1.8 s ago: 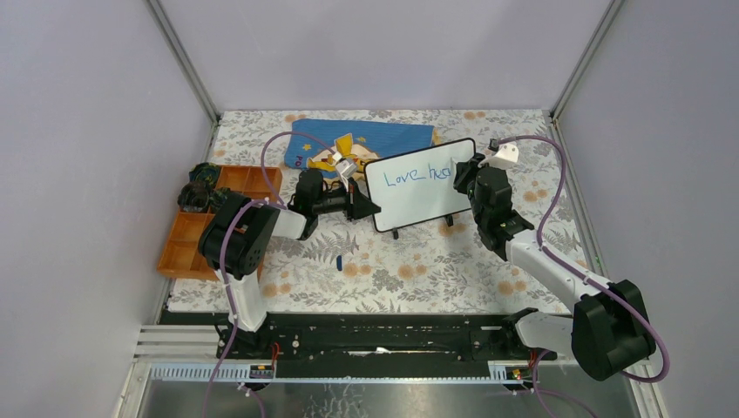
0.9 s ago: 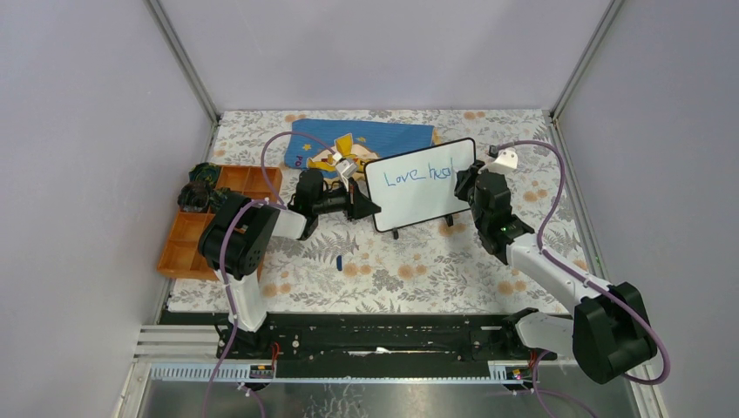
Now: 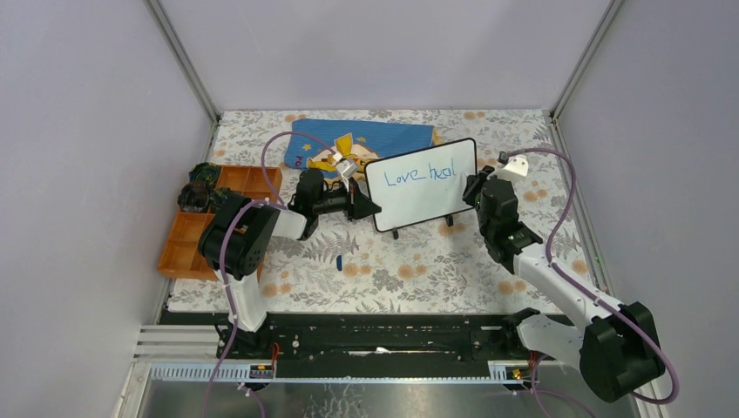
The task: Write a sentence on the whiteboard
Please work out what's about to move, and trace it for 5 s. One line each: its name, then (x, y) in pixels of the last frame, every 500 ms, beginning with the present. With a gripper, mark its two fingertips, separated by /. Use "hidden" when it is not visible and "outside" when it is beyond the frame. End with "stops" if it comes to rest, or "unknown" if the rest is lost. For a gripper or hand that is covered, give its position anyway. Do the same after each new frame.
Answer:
marker pen: (473, 179) (472, 177) (472, 173) (471, 171) (470, 171) (470, 173) (471, 174) (471, 177) (459, 186) (439, 200) (424, 213)
robot's right gripper: (472, 177)/(474, 178) (470, 175)/(473, 175) (469, 169)/(472, 170) (468, 169)/(470, 170) (464, 168)/(467, 169) (464, 170)/(466, 171) (468, 174)/(470, 175) (467, 176)/(470, 177) (462, 179)/(465, 180) (456, 183)/(459, 183) (418, 217)/(421, 216)

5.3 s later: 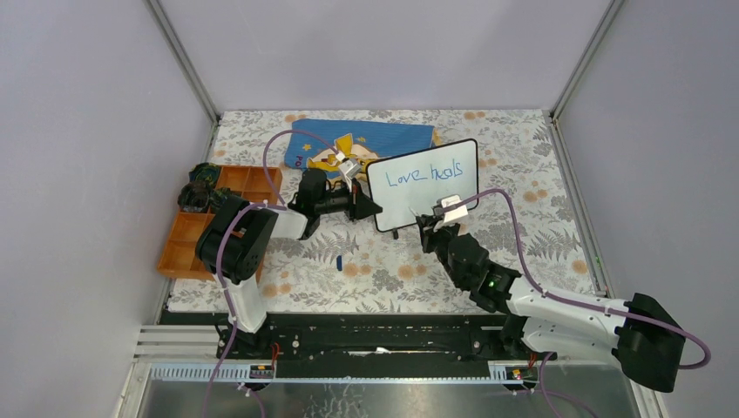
small whiteboard: (424, 185) (424, 185) (424, 185) (424, 185) (423, 185) (421, 186) (418, 186) (414, 186) (411, 185) (408, 184) (405, 188)
marker pen: (420, 219) (412, 224) (406, 226) (408, 220) (412, 214) (415, 213) (415, 216) (411, 224) (409, 222) stops
robot's left gripper: (380, 206)/(381, 207) (381, 206)/(381, 207) (381, 206)/(381, 207) (381, 206)/(381, 207) (381, 206)/(382, 207) (380, 207)/(380, 207) (372, 209)/(373, 209) (370, 210)/(371, 210) (366, 213)/(367, 214) (365, 214)/(366, 215) (360, 219)/(365, 222)
robot's right gripper: (419, 216)/(421, 215) (415, 218)/(417, 217) (403, 225)/(405, 224) (407, 213)/(409, 213) (409, 211)/(412, 210) (409, 209)/(411, 208) (420, 213)/(423, 213) (411, 221)/(413, 220) (409, 218)/(412, 217) stops

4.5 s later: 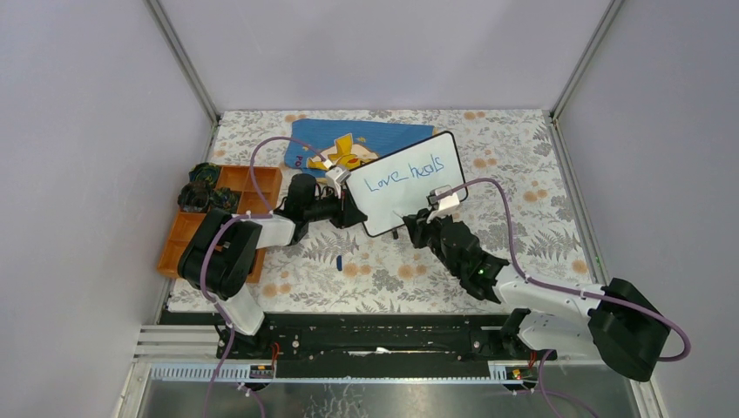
marker pen: (406, 219) (405, 221) (407, 218) (409, 217) (414, 218) (424, 221) (432, 222) (449, 212) (475, 211) (485, 210) (489, 209)
robot's left gripper: (365, 214)/(366, 215) (360, 219)/(365, 222) (361, 219)/(365, 222) (364, 222)/(368, 225) (367, 224)/(373, 228) (360, 214)/(372, 220) (321, 196)/(347, 201) (295, 195)/(320, 186) (376, 242)/(405, 239) (393, 240)/(411, 238) (392, 237)/(404, 235)
robot's right gripper: (406, 216)/(408, 215) (405, 218)/(407, 217) (408, 214)/(410, 213) (409, 214)/(411, 213) (411, 213)/(413, 212) (424, 218)/(427, 218) (432, 220)/(435, 220) (451, 210)/(453, 209) (478, 208)/(481, 209) (486, 209)/(489, 209) (491, 207)/(494, 208)

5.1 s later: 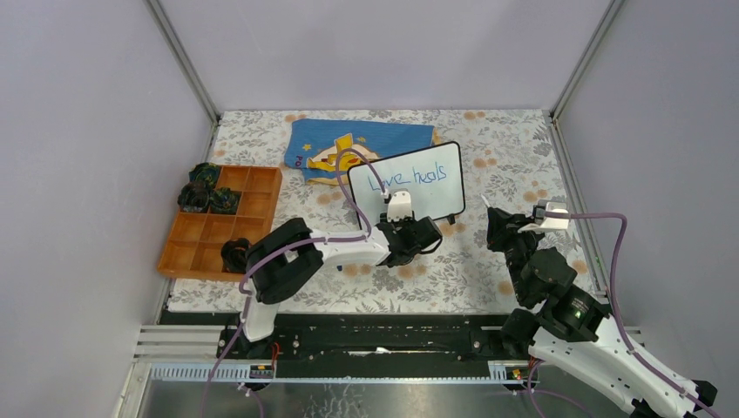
marker pen: (490, 209) (490, 209) (486, 209) (482, 210) (466, 215) (454, 217) (455, 217) (453, 218) (448, 220) (443, 223) (438, 223)
robot's left gripper: (391, 235)/(403, 234) (394, 235)/(398, 235) (386, 238)/(389, 238) (373, 241)/(395, 240) (327, 213)/(351, 207) (318, 206)/(326, 202) (332, 213)/(339, 209) (341, 212)/(348, 210) (336, 214)/(346, 210) (328, 202)/(345, 199) (345, 205)/(355, 209)
robot's right gripper: (491, 207)/(494, 208) (490, 208)/(493, 208) (488, 208)/(491, 208) (486, 208)/(489, 208) (466, 215)/(468, 215) (455, 216)/(458, 215) (456, 216)/(459, 215) (456, 216)/(459, 215) (452, 219)/(454, 218) (444, 221)/(446, 220) (440, 222)/(442, 221)

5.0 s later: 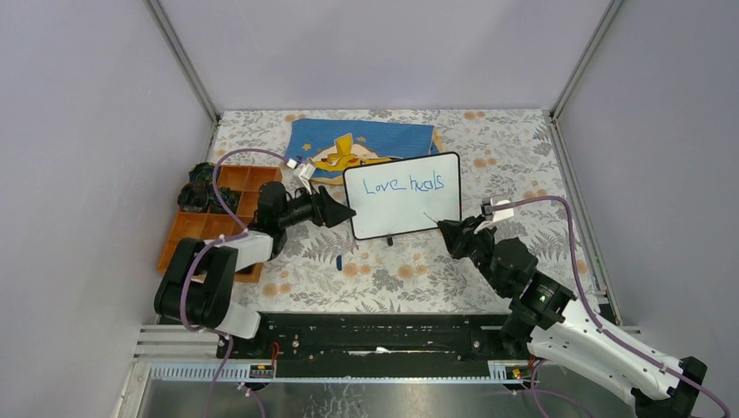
marker pen: (438, 223) (419, 225) (407, 227) (398, 227) (395, 226) (397, 224) (399, 223) (398, 224) (393, 223) stops
robot's left gripper: (345, 205)/(355, 209) (350, 210)/(358, 213) (354, 212)/(358, 214) (355, 212)/(356, 213) (355, 211)/(356, 211) (355, 211)/(356, 211) (361, 216)/(361, 216) stops
robot's right gripper: (440, 222)/(442, 221) (423, 222)/(425, 221) (407, 224)/(409, 223) (399, 225)/(401, 224) (396, 223)/(399, 222) (395, 221)/(398, 220) (401, 220)/(403, 219) (399, 223)/(401, 222) (392, 221)/(394, 220) stops

